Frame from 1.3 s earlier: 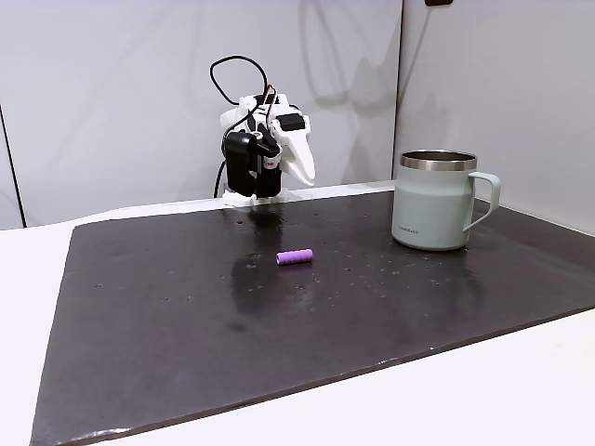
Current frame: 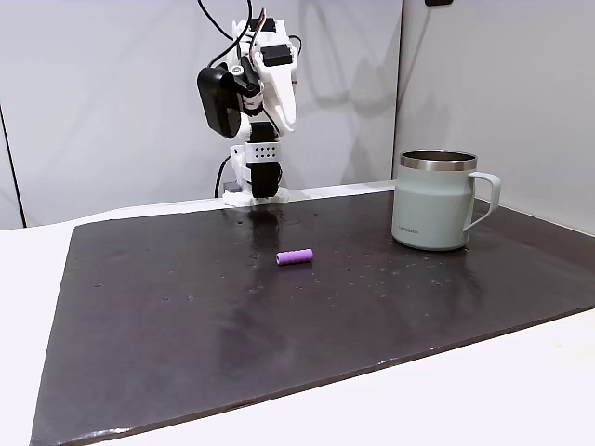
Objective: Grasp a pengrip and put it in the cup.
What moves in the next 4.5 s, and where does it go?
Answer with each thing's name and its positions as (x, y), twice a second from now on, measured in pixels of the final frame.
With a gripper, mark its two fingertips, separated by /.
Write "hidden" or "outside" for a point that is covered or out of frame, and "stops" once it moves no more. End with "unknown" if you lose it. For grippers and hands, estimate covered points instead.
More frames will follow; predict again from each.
purple pen grip: (295, 256) (295, 256) (295, 256) (295, 256) (295, 256) (294, 249) (299, 203) (323, 127) (369, 89) (434, 109)
white robot gripper: (292, 125)/(289, 130) (286, 159)/(283, 161) (285, 203)/(282, 200) (290, 248)/(285, 238) (291, 267)/(286, 255) (290, 258)/(286, 249) (293, 208)/(291, 204) (319, 130)/(314, 128) (367, 90)/(360, 89) (437, 110)/(427, 108)

